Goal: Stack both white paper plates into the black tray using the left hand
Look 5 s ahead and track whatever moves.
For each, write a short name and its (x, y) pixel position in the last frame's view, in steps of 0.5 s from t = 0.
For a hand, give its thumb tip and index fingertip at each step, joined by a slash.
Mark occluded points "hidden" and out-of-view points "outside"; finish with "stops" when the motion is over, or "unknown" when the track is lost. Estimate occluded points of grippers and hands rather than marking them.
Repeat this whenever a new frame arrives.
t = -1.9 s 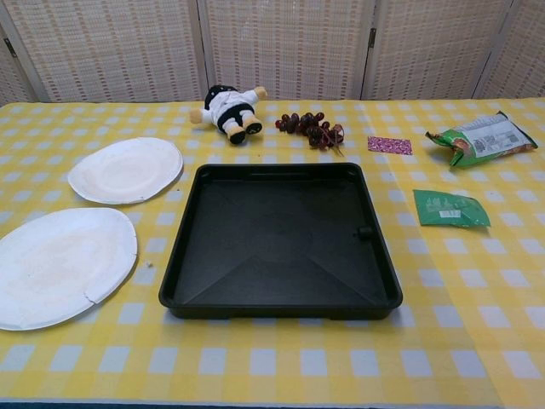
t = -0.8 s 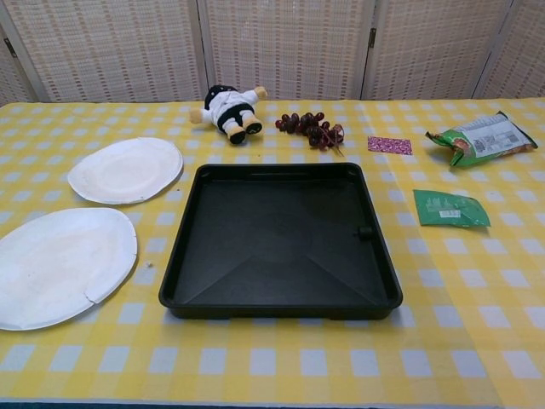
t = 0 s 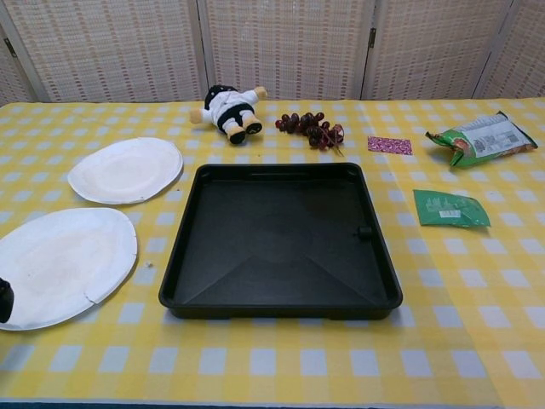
cracked white paper plate: (56, 268) (56, 268) (56, 268) (57, 263) (59, 255) (39, 215) (68, 183) (150, 183) (227, 196) (259, 204) (273, 212)
left robot hand: (0, 356)/(3, 321) (17, 343)/(27, 311) (30, 335)/(37, 307) (37, 321)/(40, 306) (30, 303)/(30, 298) outside outside (94, 201)/(96, 195) (184, 210)/(187, 203) (223, 220)/(228, 212) (240, 234)/(250, 224)

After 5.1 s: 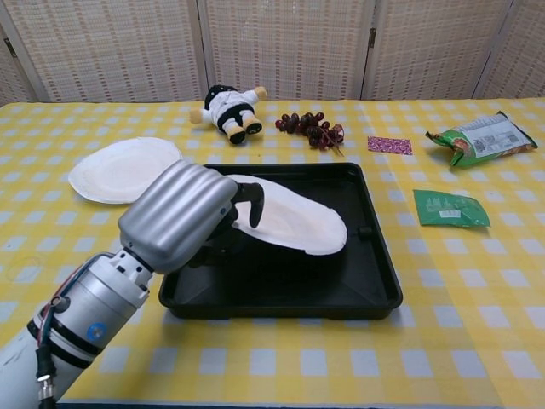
cracked white paper plate: (276, 215) (278, 231) (273, 241) stops
white paper plate: (126, 170) (126, 170) (126, 170) (126, 170) (126, 170) (126, 170) (126, 170) (126, 170) (126, 170) (128, 170) (139, 167)
left robot hand: (243, 237)/(254, 227) (251, 269)/(282, 201) (235, 276)/(278, 195) (191, 227)/(234, 139) (80, 179)/(97, 140) (78, 198)/(98, 169) (85, 208)/(104, 183) (87, 210)/(103, 186) (93, 207)/(103, 188) (103, 201)/(102, 197) (108, 192)/(105, 188)

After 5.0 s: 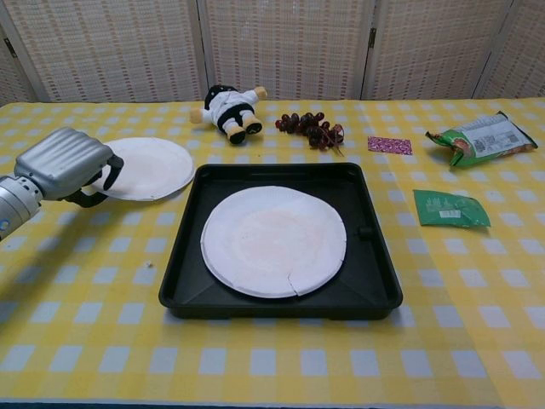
white paper plate: (139, 169) (141, 146) (164, 143) (227, 177) (274, 210) (287, 223) (285, 227) (286, 237) (285, 241) stops
left robot hand: (108, 193)/(105, 189) (105, 173)/(101, 168) (120, 176)/(116, 170) (166, 212)/(168, 204) (209, 243)/(214, 235) (229, 252)/(230, 247) (230, 255)/(231, 250) (232, 260)/(250, 238) (214, 260)/(257, 204) (121, 205)/(156, 131) outside

